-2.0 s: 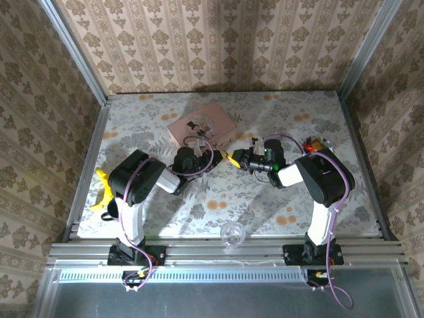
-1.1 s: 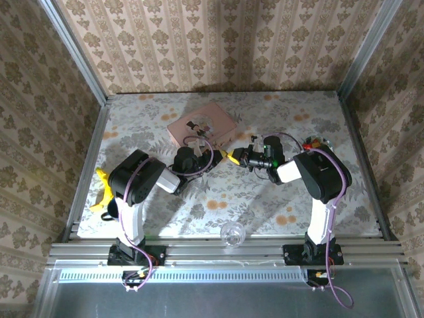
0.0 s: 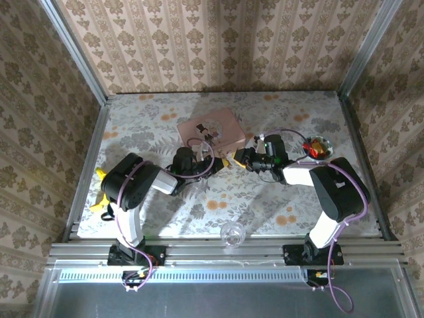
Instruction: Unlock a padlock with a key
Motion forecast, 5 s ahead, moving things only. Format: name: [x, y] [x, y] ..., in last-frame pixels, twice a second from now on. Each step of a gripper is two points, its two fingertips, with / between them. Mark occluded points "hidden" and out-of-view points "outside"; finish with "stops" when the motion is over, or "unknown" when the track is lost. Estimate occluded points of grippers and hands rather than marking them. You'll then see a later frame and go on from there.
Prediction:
robot's right gripper: [232, 155]/[235, 158] [227, 158]/[229, 160] [225, 157]/[227, 160] [226, 157]/[228, 160] [226, 158]/[228, 160] [230, 157]/[234, 160] [241, 168]/[247, 168] [229, 174]/[235, 172] [226, 172]/[232, 169] stops

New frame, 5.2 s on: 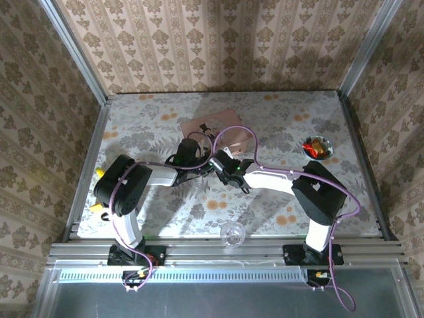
robot's right gripper: [227, 168]/[230, 167] [227, 168]/[229, 167] [229, 167]/[231, 166] [229, 166]/[230, 166] [227, 164]/[228, 165] [227, 155]/[231, 155] [223, 166]/[228, 165] stops

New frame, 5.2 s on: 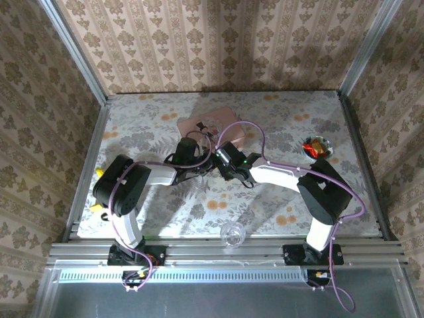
robot's left gripper: [224, 160]/[224, 160] [224, 160]/[224, 160] [224, 160]/[224, 160] [221, 163]/[226, 158] [211, 171]/[225, 160] [189, 166]/[205, 157] [152, 159]/[167, 146] [139, 160]/[150, 145] [140, 162]/[152, 147] stops
robot's right gripper: [224, 167]/[230, 164] [225, 167]/[230, 165] [229, 167]/[229, 166] [235, 164]/[235, 164] [232, 165]/[232, 165] [231, 162]/[234, 162] [235, 154]/[243, 154] [237, 147]/[247, 147] [232, 154]/[240, 153] [227, 162]/[237, 160] [226, 162]/[236, 159]

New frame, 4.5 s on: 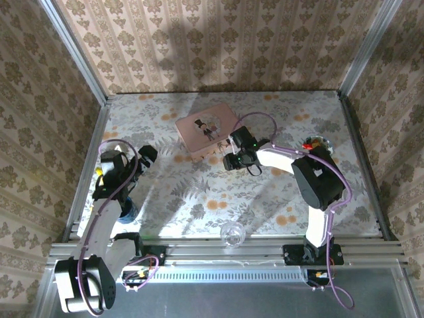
robot's left gripper: [140, 163]/[152, 148] [140, 163]/[152, 148] [140, 163]/[152, 148] [142, 165]/[156, 151] [145, 160]/[162, 147] [155, 155]/[174, 145] [173, 149]/[195, 145] [175, 151]/[197, 147] [175, 150]/[197, 147] [176, 148]/[198, 145] [178, 146]/[199, 143]
robot's right gripper: [227, 162]/[237, 160] [226, 162]/[236, 159] [228, 161]/[235, 159] [230, 156]/[231, 156] [229, 155]/[229, 155] [230, 161]/[230, 161] [229, 166]/[229, 166] [227, 166]/[230, 167] [230, 164]/[234, 165] [230, 152]/[234, 152] [228, 154]/[233, 154]

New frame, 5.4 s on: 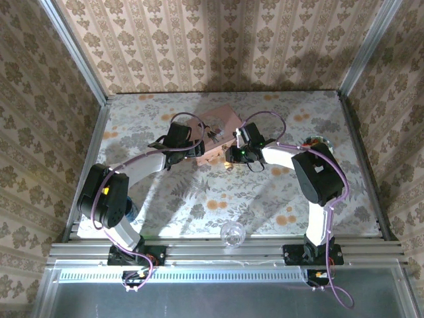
small key: [230, 170] [226, 170] [223, 169] [224, 169] [225, 168] [225, 168] [225, 168] [226, 167] [225, 167] [223, 166] [221, 164]

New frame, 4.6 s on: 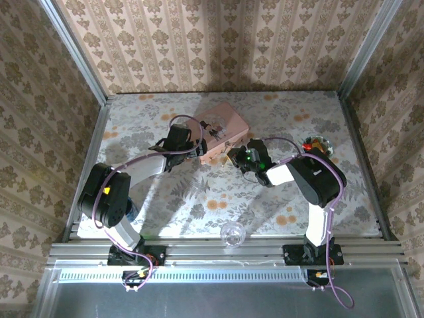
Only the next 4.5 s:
small key: [222, 166] [221, 164] [220, 163] [220, 161] [221, 157] [221, 156] [221, 156] [221, 158] [222, 160] [222, 161]
robot's left gripper: [181, 148]/[201, 143] [181, 148]/[202, 143] [182, 147]/[202, 143] [182, 148]/[202, 143] [182, 148]/[202, 143] [182, 148]/[202, 143] [184, 147]/[199, 143] [183, 147]/[198, 143] [172, 151]/[192, 144] [183, 149]/[201, 144]
robot's right gripper: [228, 151]/[228, 151] [228, 150]/[228, 150] [228, 150]/[228, 150] [228, 149]/[228, 149] [233, 145]/[233, 145] [233, 145]/[233, 145] [234, 145]/[234, 145] [233, 150]/[233, 150] [233, 153]/[233, 153] [234, 153]/[234, 153]

